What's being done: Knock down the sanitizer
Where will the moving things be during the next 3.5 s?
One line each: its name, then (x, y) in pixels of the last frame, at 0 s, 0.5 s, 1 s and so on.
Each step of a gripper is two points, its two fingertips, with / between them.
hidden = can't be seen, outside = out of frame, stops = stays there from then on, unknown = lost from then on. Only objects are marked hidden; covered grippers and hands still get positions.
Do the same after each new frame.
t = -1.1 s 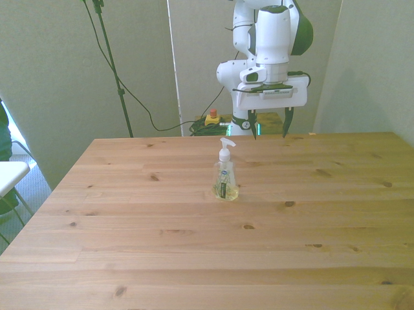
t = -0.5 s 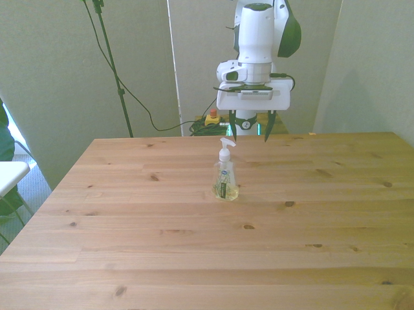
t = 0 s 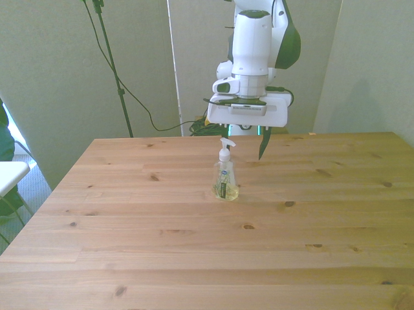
clear sanitizer pump bottle: (225, 176) (225, 176) (225, 176) (222, 180) (198, 210) (193, 216) stops
robot gripper: (229, 158)/(259, 160) (237, 167)/(257, 168) (237, 168)/(244, 168) (228, 173)/(230, 173) (205, 192)/(207, 192) (200, 196)/(205, 197) (213, 179)/(228, 180) (225, 161)/(249, 163)

